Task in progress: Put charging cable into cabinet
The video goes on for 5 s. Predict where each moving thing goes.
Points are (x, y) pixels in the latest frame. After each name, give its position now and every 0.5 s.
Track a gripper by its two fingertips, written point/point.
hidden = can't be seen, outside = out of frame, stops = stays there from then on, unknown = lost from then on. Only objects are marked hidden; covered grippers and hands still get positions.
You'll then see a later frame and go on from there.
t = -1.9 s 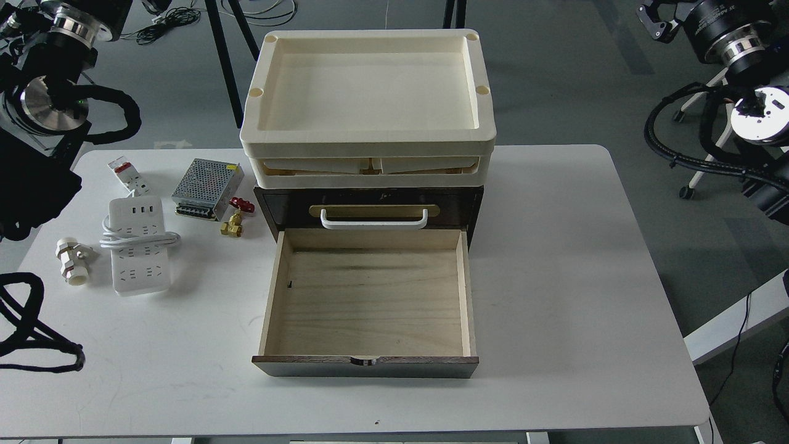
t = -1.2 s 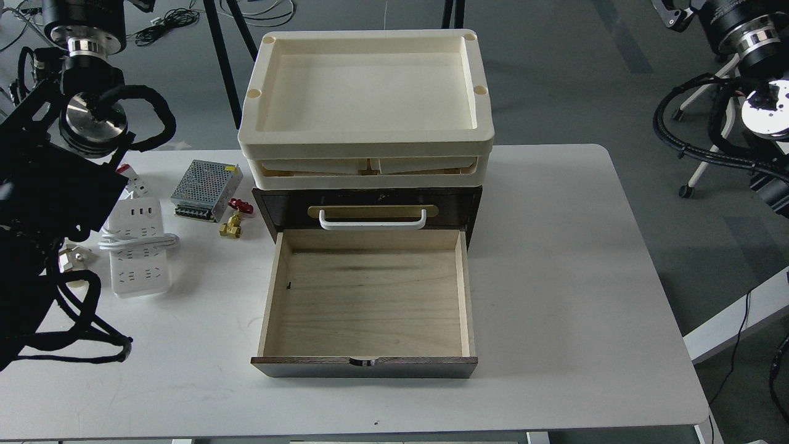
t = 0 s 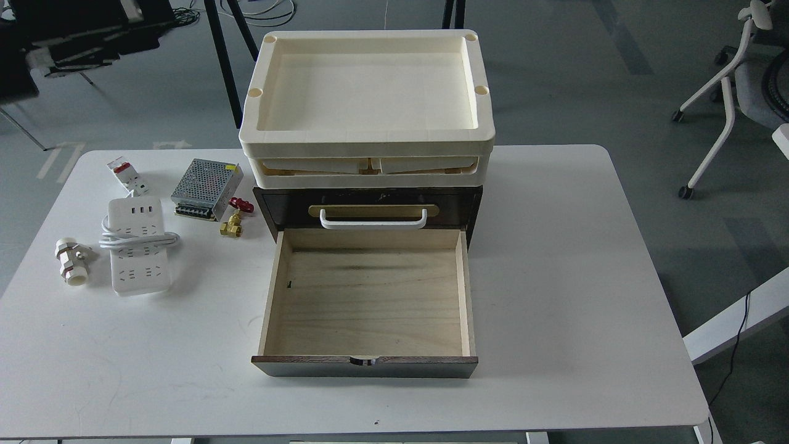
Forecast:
white power strip with wrapped cable: (139, 245) (139, 245) (139, 245) (139, 245) (139, 245) (139, 245) (139, 245) (139, 245) (139, 246) (139, 246) (133, 229)
robot's left gripper: outside/(151, 25) (172, 204)/(132, 177) (170, 243)/(137, 211) (175, 247)/(149, 218) (157, 250)/(136, 226) (152, 244)/(134, 222) (155, 245)/(141, 227) (158, 242)/(147, 229) (154, 238)/(150, 232) (156, 232)/(156, 232) (148, 213)/(148, 213)
robot's right gripper: outside outside outside outside outside outside outside/(780, 1) outside/(779, 8) outside/(781, 8) outside/(787, 7) outside/(788, 10)

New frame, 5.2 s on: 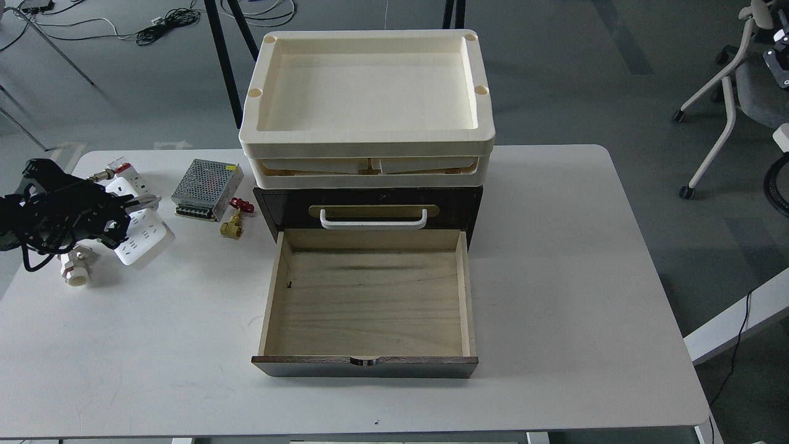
white power strip with wrapped cable: (129, 220) (105, 211) (107, 228) (151, 250) (212, 276) (286, 293) (322, 302) (331, 296) (326, 294) (314, 289) (321, 289)
robot's left gripper: (136, 201)/(136, 201) (90, 178)/(90, 178) (91, 193)/(91, 193) (94, 208)/(94, 208) (177, 229)/(177, 229) (274, 247)/(274, 247) (326, 266)/(326, 266) (326, 258)/(326, 258) (324, 256)/(324, 256) (305, 244)/(305, 244) (315, 257)/(300, 235)
robot's right gripper: outside outside outside outside outside/(787, 16) outside outside/(782, 26) outside/(781, 33) outside/(778, 34) stops

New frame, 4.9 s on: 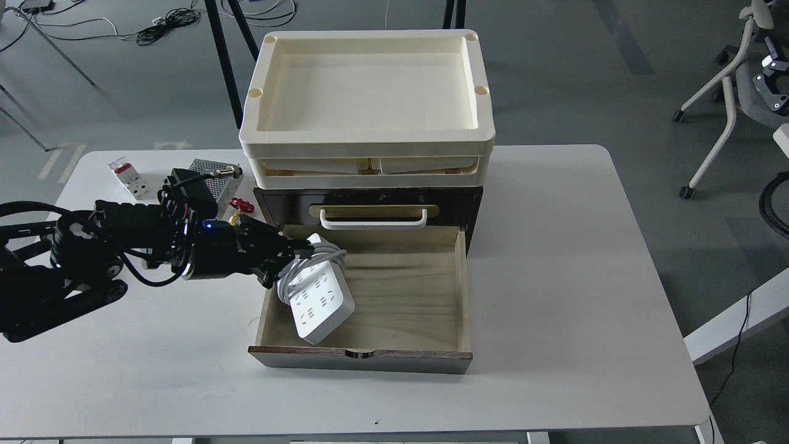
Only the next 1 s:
white power strip with wrapped cable: (316, 289) (345, 292) (335, 296)
robot's left gripper: (312, 252)/(303, 239) (304, 246)/(279, 220) (204, 181)/(173, 180)

